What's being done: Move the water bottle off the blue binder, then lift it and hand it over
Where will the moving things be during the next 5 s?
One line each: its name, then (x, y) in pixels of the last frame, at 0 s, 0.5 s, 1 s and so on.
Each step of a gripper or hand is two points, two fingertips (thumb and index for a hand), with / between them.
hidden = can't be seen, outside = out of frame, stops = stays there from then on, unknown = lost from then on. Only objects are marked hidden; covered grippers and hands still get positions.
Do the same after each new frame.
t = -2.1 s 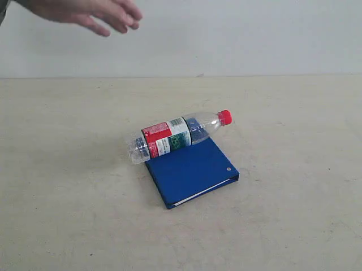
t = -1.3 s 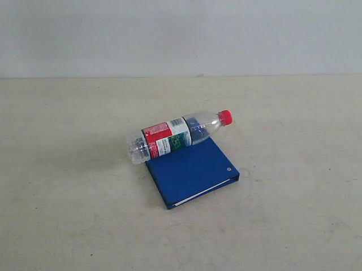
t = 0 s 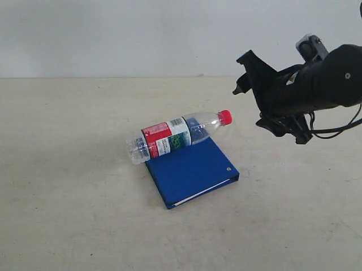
clear water bottle with red cap: (176, 136) (176, 136) (174, 134) (168, 128) (149, 114) (121, 95) (110, 85) stops
human hand: outside (97, 0)/(113, 17) (98, 0)/(120, 17) (98, 0)/(114, 21) (87, 1)/(94, 25) (56, 1)/(66, 14) (31, 0)/(45, 0) outside outside outside outside
robot's left gripper: outside outside outside outside outside outside outside outside outside outside (56, 54)/(86, 56)
robot's right gripper: (236, 90)/(258, 119) (233, 104)/(251, 133) (227, 104)/(240, 132) (201, 104)/(209, 132) (190, 83)/(194, 106) (157, 90)/(158, 90) outside (311, 139)/(312, 139) (334, 138)/(335, 138) (327, 142)/(328, 142) (296, 170)/(296, 170)

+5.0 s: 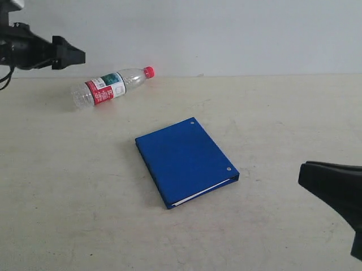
clear water bottle with red cap: (111, 87) (110, 81) (106, 76) (106, 76) (106, 76) (107, 83) (107, 95) (107, 108) (107, 115) (113, 153) (142, 209)
robot's left gripper: (56, 54)/(86, 56) (102, 92)/(121, 96) (85, 64)/(105, 76) (92, 58)/(109, 75) (130, 76)/(145, 82) (100, 34)/(121, 39) (127, 73)/(130, 74) (138, 46)/(139, 47) (100, 63)/(102, 63) (128, 131)/(129, 131) (89, 61)/(95, 61)
robot's right gripper: (296, 170)/(296, 170) (276, 199)/(277, 199) (272, 209)/(272, 208) (268, 212)/(269, 212) (266, 197)/(267, 197) (263, 201)/(263, 201) (270, 145)/(270, 145) (262, 172)/(262, 172) (263, 170)/(263, 169) (267, 159)/(267, 159) (259, 210)/(259, 210)

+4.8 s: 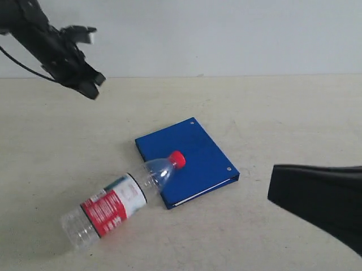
clear water bottle with red cap: (120, 200) (174, 223) (228, 246) (281, 269) (248, 261) (227, 256) (227, 256) (228, 257) (233, 257) (240, 166) (64, 59)
robot's left gripper: (96, 96)/(97, 96) (137, 92)/(155, 93) (157, 167)/(173, 175) (159, 159)/(175, 168) (160, 150)/(177, 159) (144, 180)/(157, 193) (211, 189)/(206, 221) (234, 227)/outside (224, 246)/outside (209, 166)/(219, 198) (58, 87)/(88, 83)
robot's right gripper: (262, 178)/(262, 177) (245, 229)/(245, 229) outside outside (282, 246)/(282, 246) (189, 200)/(203, 186) (191, 205)/(212, 179) (308, 34)/(352, 15) (298, 34)/(340, 20) (288, 41)/(327, 27) (262, 65)/(296, 48)

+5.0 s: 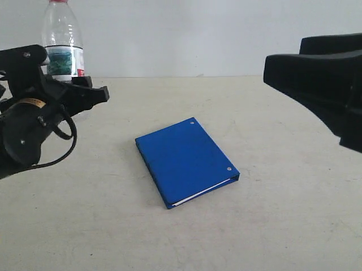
clear water bottle with red cap: (64, 59) (58, 100) (70, 96) (89, 65) (108, 48) (109, 54) stops
blue binder: (187, 162) (187, 162) (187, 162) (187, 162) (187, 162) (187, 162) (187, 162) (187, 162) (187, 162) (187, 162) (186, 143)
robot's left gripper: (58, 87)/(88, 83) (57, 124)/(81, 118) (66, 120)/(93, 116) (88, 88)/(111, 86) (106, 65)/(130, 63) (99, 29)/(133, 38) outside (74, 56)/(121, 60) (134, 158)/(152, 149) (154, 186)/(183, 155) (197, 148)/(207, 134)
robot's right gripper: (262, 65)/(296, 48) (253, 71)/(284, 61) (253, 70)/(284, 62) (245, 82)/(274, 71) (239, 90)/(265, 83) (247, 76)/(275, 73) (256, 64)/(285, 63) (226, 129)/(249, 135) (238, 115)/(247, 130) (225, 142)/(234, 154) (197, 141)/(207, 153)

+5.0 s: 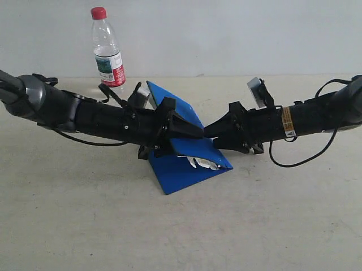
blue binder: (186, 143) (199, 123) (229, 107) (201, 85) (203, 92) (197, 111) (194, 127) (197, 113) (196, 109) (194, 110) (183, 110)
robot's left gripper: (197, 148)/(207, 134) (195, 134)/(203, 130) (201, 116)/(206, 113) (177, 64)/(179, 63) (182, 76)/(184, 75) (195, 92)/(197, 92) (199, 129)/(201, 128) (206, 108)/(208, 107) (205, 79)/(207, 78) (206, 150)/(228, 144) (164, 142)/(186, 140)
robot's right gripper: (197, 141)/(207, 153) (227, 118)/(234, 132) (208, 130)/(220, 146) (275, 109)/(285, 131) (235, 116)/(245, 137) (203, 112)/(213, 132) (204, 125)/(217, 143) (205, 106)/(217, 126) (204, 83)/(210, 107) (206, 93)/(211, 105) (201, 96)/(204, 103)

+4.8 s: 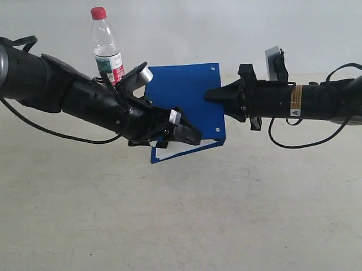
blue binder: (186, 110) (181, 109) (187, 103) (204, 93) (220, 83) (199, 80) (151, 42) (128, 29) (135, 25) (131, 30) (124, 38)
robot's left gripper: (171, 143)/(202, 140) (164, 150)/(179, 149) (139, 157)/(167, 163) (114, 155)/(124, 160) (104, 118)/(106, 118) (59, 144)/(62, 143) (57, 149)/(60, 149) (21, 84)/(24, 84) outside outside outside
robot's right gripper: (204, 95)/(207, 103) (200, 102)/(203, 108) (200, 99)/(203, 104) (223, 90)/(226, 94) (254, 59)/(259, 58) (207, 90)/(215, 82) outside outside outside outside (343, 186)/(344, 186)

